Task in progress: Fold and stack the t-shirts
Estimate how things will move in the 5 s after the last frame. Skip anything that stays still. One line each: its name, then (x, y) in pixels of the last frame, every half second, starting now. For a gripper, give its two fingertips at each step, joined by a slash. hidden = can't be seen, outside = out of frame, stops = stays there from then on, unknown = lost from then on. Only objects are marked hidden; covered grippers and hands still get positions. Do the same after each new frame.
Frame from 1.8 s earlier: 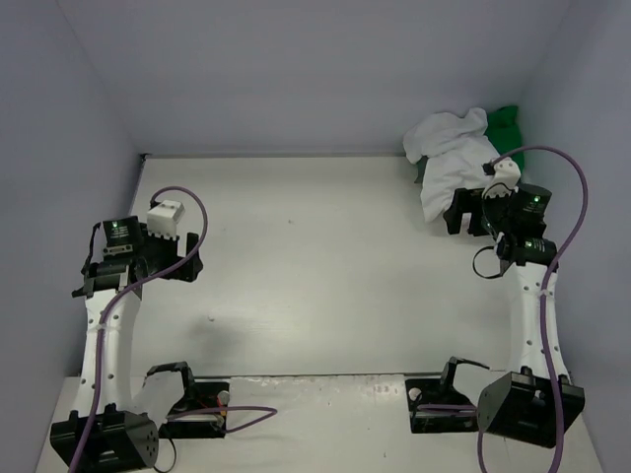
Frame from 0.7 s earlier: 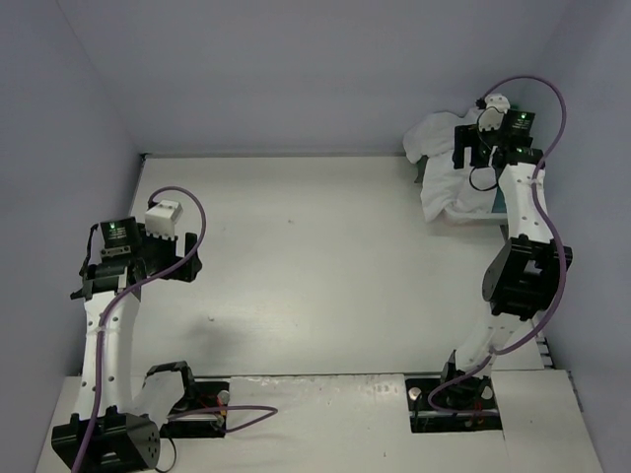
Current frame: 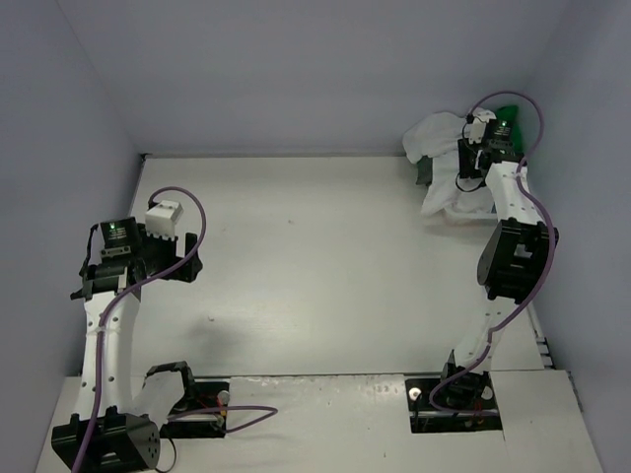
white t-shirt: (456, 164) (415, 188) (373, 213) (336, 239) (331, 273) (327, 296) (327, 296) (327, 296) (328, 299) (328, 303) (320, 302)
robot's left gripper: (171, 261)/(201, 267) (169, 261)/(200, 267) (168, 261)/(198, 267) (166, 262)/(196, 267) (167, 264)/(197, 268) (204, 264)/(227, 277) (274, 288)/(283, 313) (315, 292)/(319, 320) (329, 309)/(330, 334) (334, 324)/(334, 324) (300, 299)/(300, 299)
robot's right gripper: (465, 172)/(476, 171) (470, 171)/(470, 171) (421, 135)/(421, 135) (375, 185)/(375, 184) (362, 249)/(377, 237) (372, 235)/(387, 221) (381, 243)/(396, 231) (443, 216)/(462, 212) (441, 217)/(460, 214) (439, 217)/(457, 214) (411, 231)/(427, 226)

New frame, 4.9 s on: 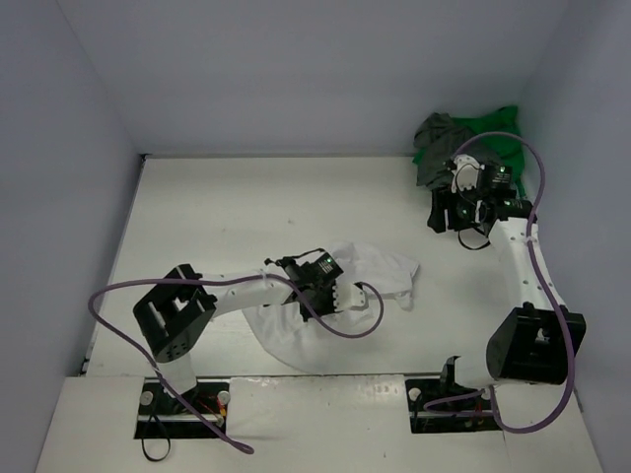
white t-shirt: (323, 304) (310, 299) (297, 295) (291, 294) (291, 295) (291, 294) (291, 291) (291, 284) stops
robot's left gripper: (317, 316)/(317, 316) (287, 285)/(287, 285) (269, 299)/(269, 299) (262, 293)/(265, 300) (257, 287)/(264, 305) (256, 297)/(264, 317) (261, 308)/(269, 329) (266, 306)/(268, 312) (257, 308)/(257, 308) (243, 288)/(243, 288) (241, 288)/(241, 288)
robot's right gripper: (429, 223)/(446, 219) (365, 270)/(377, 257) (361, 300)/(369, 283) (368, 301)/(372, 291) (369, 297)/(369, 297) (359, 283)/(359, 283) (361, 284)/(361, 284) (363, 284)/(363, 284) (363, 279)/(363, 279) (361, 270)/(361, 268) (359, 277)/(361, 274)

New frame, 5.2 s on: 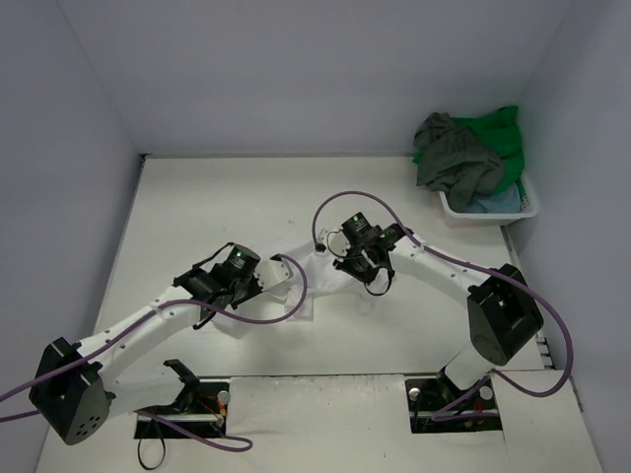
white t-shirt: (291, 281) (290, 281) (288, 279) (288, 267) (303, 266) (390, 283) stops
robot's left gripper: (241, 289)/(241, 289) (237, 287)/(237, 287) (218, 247)/(218, 247) (205, 206)/(205, 206) (214, 212)/(215, 213) (221, 240)/(224, 244) (281, 265)/(285, 275) (336, 277)/(339, 293) (349, 275)/(352, 292) (356, 286)/(359, 302) (355, 290)/(358, 305)
robot's right gripper: (360, 279)/(361, 277) (362, 279)/(362, 279) (365, 245)/(365, 245) (380, 238)/(380, 238) (399, 193)/(399, 193) (411, 187)/(411, 187) (406, 196)/(406, 196) (415, 192)/(415, 192) (417, 192)/(417, 192) stops

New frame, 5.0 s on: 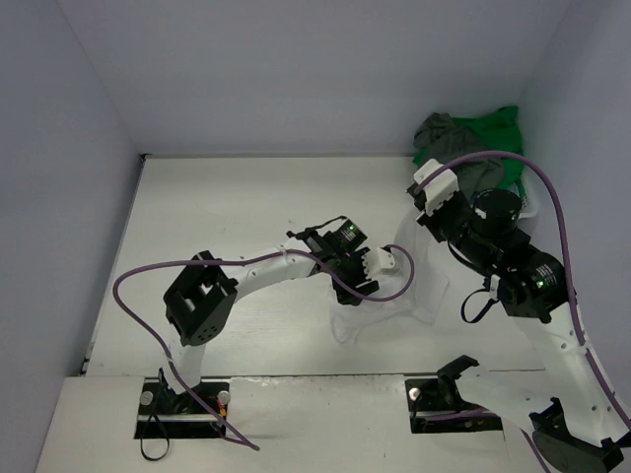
white t-shirt: (394, 285) (394, 285) (394, 285) (394, 285) (393, 284) (389, 280) (363, 272) (328, 252) (289, 255) (288, 275) (308, 269)
robot's left gripper: (355, 289)/(358, 305) (354, 295)/(356, 303) (352, 292)/(354, 306) (353, 291)/(355, 301) (353, 295)/(353, 295) (337, 257)/(337, 257) (296, 209)/(296, 209) (259, 181)/(259, 181) (211, 177)/(211, 177) (170, 206)/(170, 206) (235, 144)/(235, 144)
robot's right gripper: (419, 196)/(419, 196) (420, 198)/(420, 198) (420, 199)/(420, 199) (420, 199)/(420, 199) (417, 202)/(417, 202) (418, 202)/(418, 202) (423, 200)/(423, 200) (399, 191)/(399, 191) (398, 195)/(398, 195) (416, 184)/(416, 184) (391, 165)/(391, 165)

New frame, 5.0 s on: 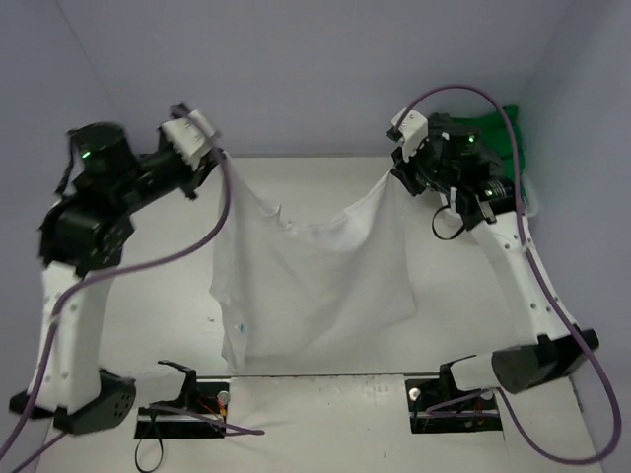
white t-shirt: (308, 272) (330, 181) (310, 187) (295, 264) (286, 321) (296, 311) (309, 287) (316, 276) (318, 274) (320, 272) (323, 270)
robot's left gripper: (228, 156)/(228, 156) (248, 91)/(248, 91) (176, 100)/(176, 100) (148, 191)/(148, 191) (125, 212)/(125, 212) (188, 186)/(188, 186) (226, 174)/(226, 174) (260, 178)/(260, 178) (259, 181)/(259, 181) (267, 176)/(267, 176) (268, 183)/(268, 183)
robot's right gripper: (392, 169)/(392, 169) (403, 119)/(403, 119) (443, 136)/(443, 136) (468, 179)/(468, 179) (471, 197)/(471, 197) (443, 213)/(443, 213) (418, 208)/(418, 208) (401, 201)/(401, 201) (395, 197)/(395, 197) stops

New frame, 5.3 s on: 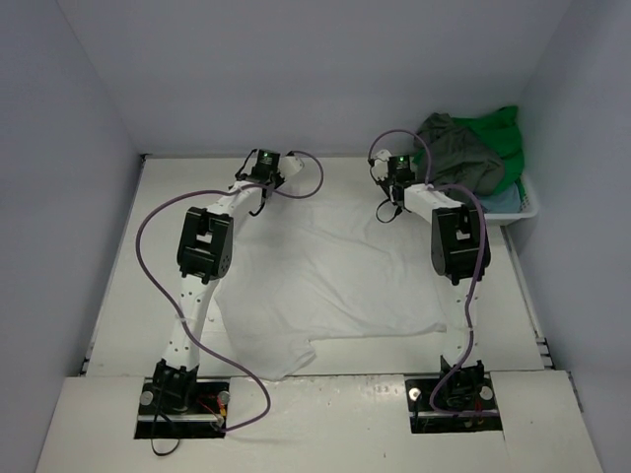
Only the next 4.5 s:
robot's left gripper: (262, 184)/(262, 184) (252, 175)/(252, 175) (236, 156)/(249, 175) (228, 150)/(242, 169) (191, 113)/(213, 134) (184, 153)/(211, 174) (200, 198)/(225, 220) (241, 266)/(253, 295) (245, 289)/(253, 315) (248, 269)/(256, 289)
robot's right gripper: (400, 195)/(401, 194) (400, 196)/(401, 196) (400, 198)/(401, 198) (404, 202)/(404, 202) (417, 184)/(418, 183) (408, 199)/(408, 199) (397, 216)/(397, 216) (402, 273)/(406, 265) (410, 298)/(410, 298) (404, 292)/(404, 292)

